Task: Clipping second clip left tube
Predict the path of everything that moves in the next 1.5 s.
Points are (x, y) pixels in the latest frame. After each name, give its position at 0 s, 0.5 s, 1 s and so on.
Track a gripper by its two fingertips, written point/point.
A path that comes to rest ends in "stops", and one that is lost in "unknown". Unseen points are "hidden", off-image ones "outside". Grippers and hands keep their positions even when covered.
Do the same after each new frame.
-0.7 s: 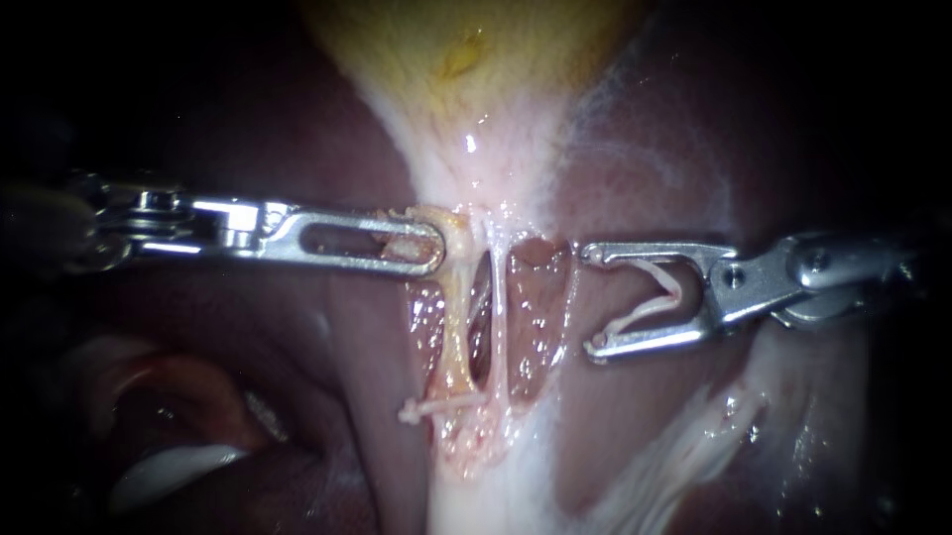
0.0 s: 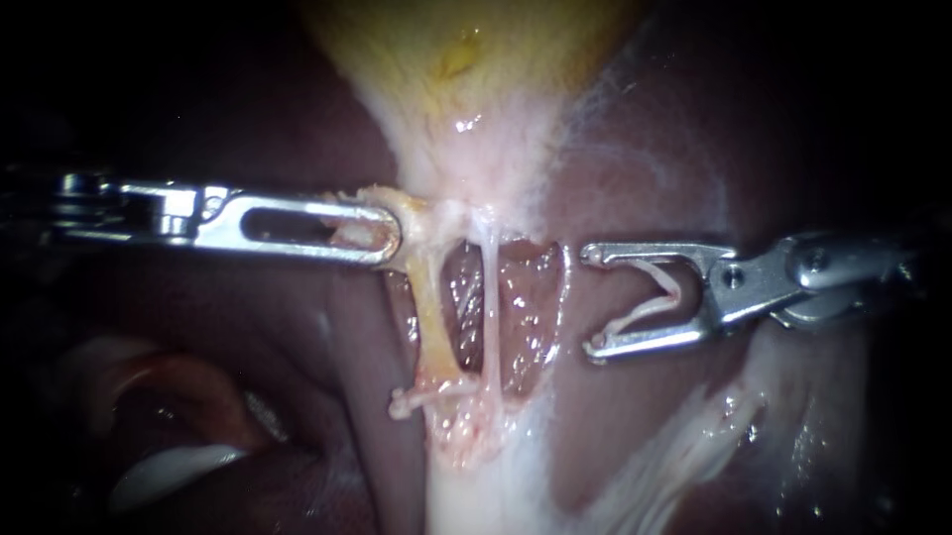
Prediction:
white surgical clip: (641, 300) (570, 334) (478, 355) (448, 376)
right gripper: (582, 253)/(588, 352) (512, 291)/(515, 386) (440, 314)/(428, 407) (397, 342)/(402, 429)

